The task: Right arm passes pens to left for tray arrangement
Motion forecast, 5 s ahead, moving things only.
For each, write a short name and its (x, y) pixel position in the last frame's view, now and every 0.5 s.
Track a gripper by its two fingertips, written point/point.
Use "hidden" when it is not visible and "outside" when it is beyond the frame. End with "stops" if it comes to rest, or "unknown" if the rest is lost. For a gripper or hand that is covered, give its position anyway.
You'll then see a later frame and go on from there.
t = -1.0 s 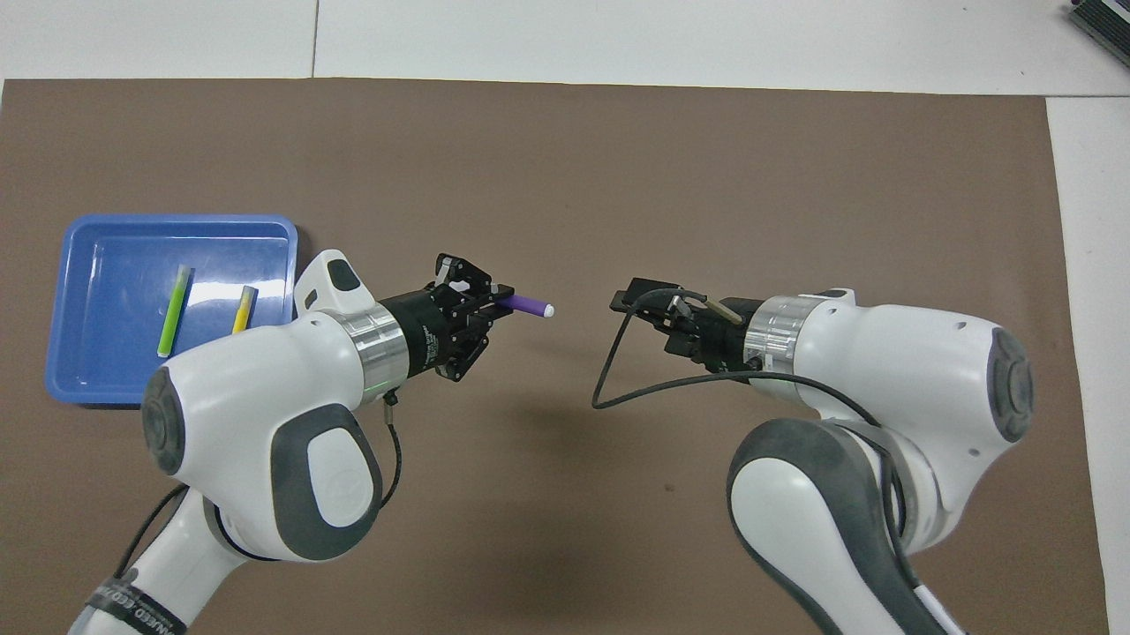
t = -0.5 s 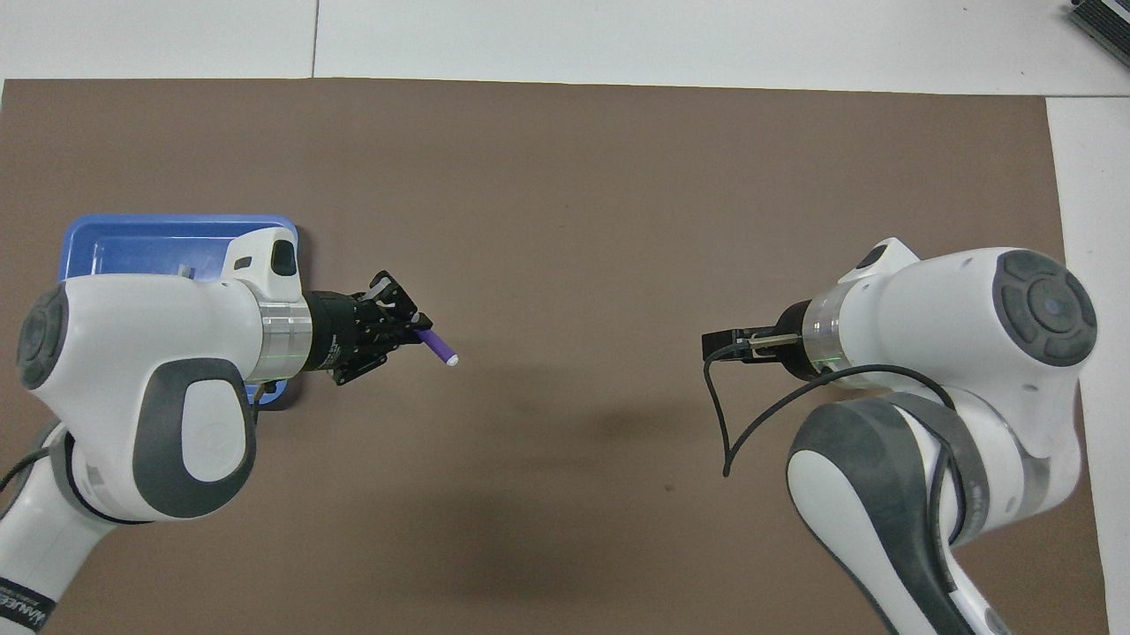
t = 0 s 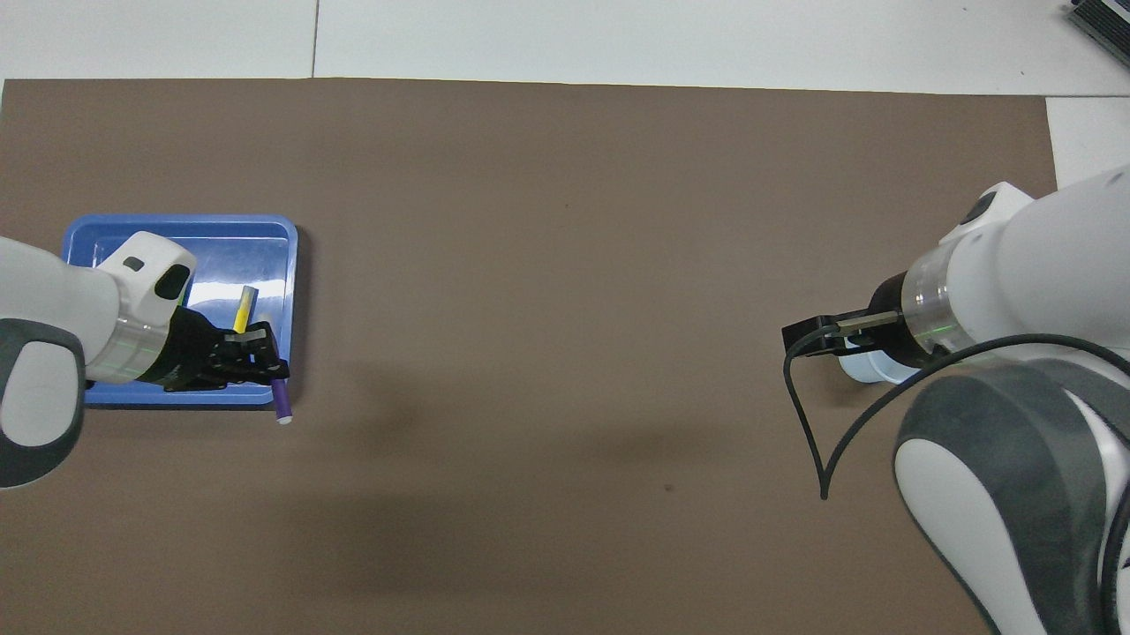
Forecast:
purple pen: (277, 369) (149, 380) (109, 368) (115, 352) (123, 342) (127, 335) stops
robot's left gripper: (285, 367)/(274, 372) (140, 384)/(127, 385) (105, 372)/(92, 371) (114, 357)/(101, 356) (125, 345)/(112, 344) (127, 337)/(116, 336) (142, 334)/(85, 330) (120, 312)/(53, 307) (118, 284)/(41, 283) (155, 255)/(72, 264) (145, 275)/(52, 283)
robot's right gripper: (880, 338)/(795, 347) (921, 311)/(835, 326) (999, 306)/(903, 316) (1005, 294)/(912, 299) (1012, 293)/(918, 298) stops

